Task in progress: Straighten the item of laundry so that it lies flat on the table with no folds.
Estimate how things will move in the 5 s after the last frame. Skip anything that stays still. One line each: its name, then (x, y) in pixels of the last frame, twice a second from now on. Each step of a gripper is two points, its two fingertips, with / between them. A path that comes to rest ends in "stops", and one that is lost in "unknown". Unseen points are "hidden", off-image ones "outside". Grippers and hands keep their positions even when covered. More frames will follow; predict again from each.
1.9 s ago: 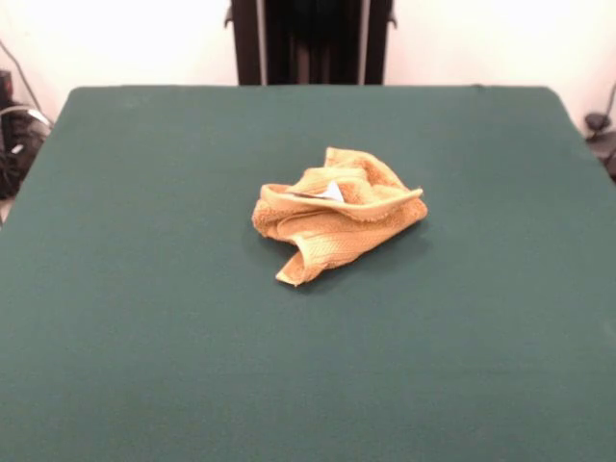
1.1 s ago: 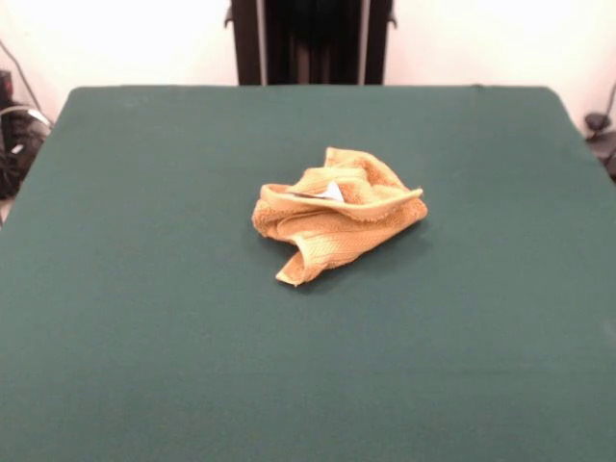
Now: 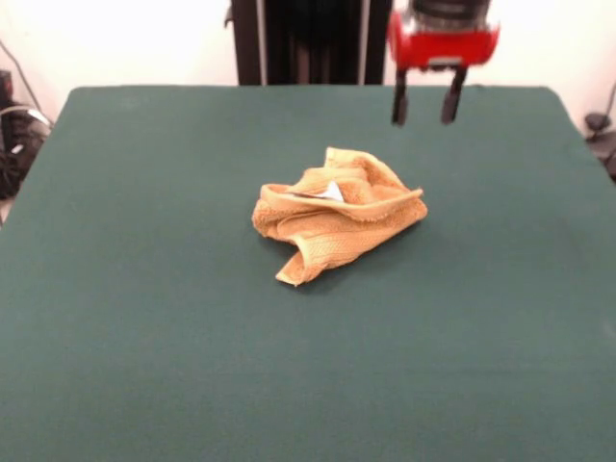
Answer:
orange towel: (337, 212) (337, 212) (333, 209) (334, 209) (324, 201) (306, 199) (303, 201) (303, 199) (303, 194) stops
gripper: (444, 128)/(408, 130) (427, 178)/(393, 179) (409, 176)/(375, 176) (410, 174)/(376, 175) (398, 169)/(363, 169) (314, 182)/(280, 179) (305, 199)/(272, 196) (314, 195)/(280, 192) (379, 128)/(343, 127) (405, 65)/(366, 64) (334, 90)/(297, 87)

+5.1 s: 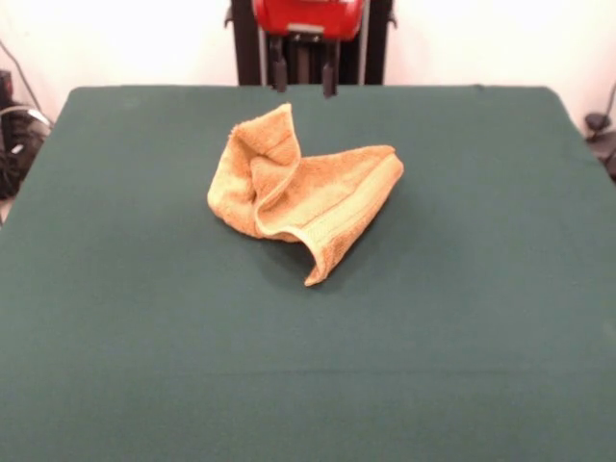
gripper: (327, 98)/(291, 94) (323, 134)/(289, 130) (328, 145)/(296, 141) (326, 157)/(294, 153) (322, 155)/(290, 152) (330, 152)/(298, 150) (334, 117)/(298, 114) (332, 104)/(294, 101) (326, 106)/(288, 104) (335, 115)/(298, 115) (345, 119)/(309, 120)

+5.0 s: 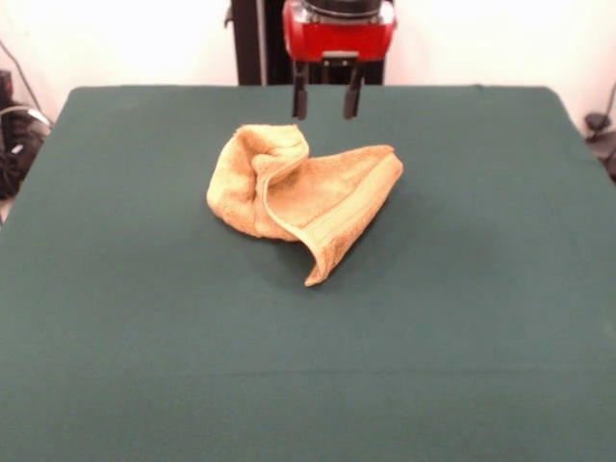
gripper: (348, 121)/(311, 122) (347, 136)/(313, 139) (344, 143)/(312, 148) (351, 146)/(319, 152) (351, 147)/(320, 153) (334, 148)/(301, 154) (287, 154)/(252, 159) (281, 155)/(246, 160) (289, 153)/(253, 158) (321, 153)/(287, 158) (333, 155)/(299, 161)

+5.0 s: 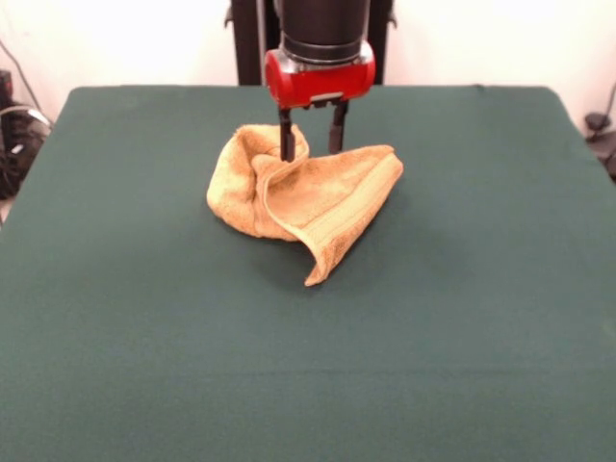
gripper: (333, 155)/(299, 161) (336, 160)/(302, 166) (323, 163)/(289, 169) (299, 163)/(265, 168) (306, 168)/(273, 174) (314, 169)/(281, 175) (319, 174)/(287, 180) (323, 185)/(291, 192) (324, 200)/(293, 206) (324, 199)/(293, 205) (317, 194)/(285, 200)

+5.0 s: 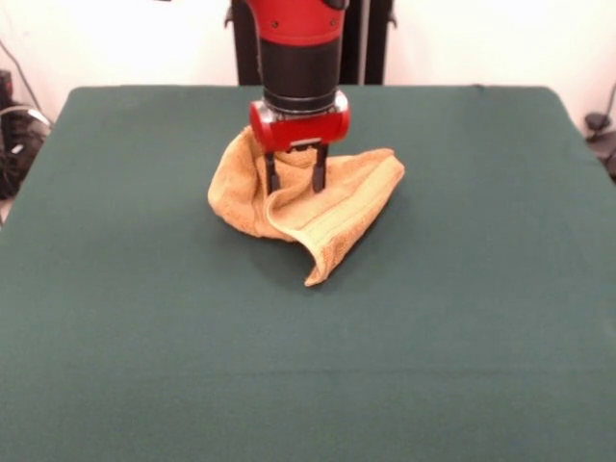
gripper: (317, 194)/(285, 200) (311, 187)/(278, 192) (305, 187)/(272, 192) (288, 186)/(255, 191) (286, 186)/(252, 191) (269, 189)/(269, 189) (270, 189)/(270, 189) (303, 182)/(271, 187) (330, 153)/(299, 158) (334, 136)/(304, 142) (333, 137)/(303, 142)

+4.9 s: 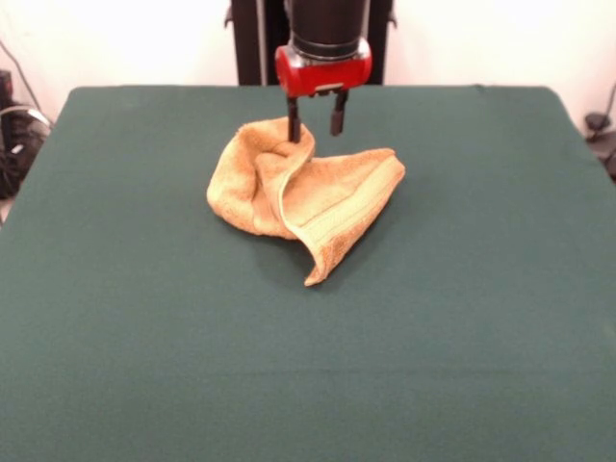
gripper: (334, 137)/(304, 142) (332, 137)/(302, 142) (331, 137)/(301, 143) (335, 143)/(306, 149) (334, 144)/(305, 150) (328, 144)/(299, 150) (328, 144)/(299, 150) (328, 144)/(299, 150) (326, 144)/(296, 149) (303, 127)/(270, 129) (285, 105)/(248, 105)

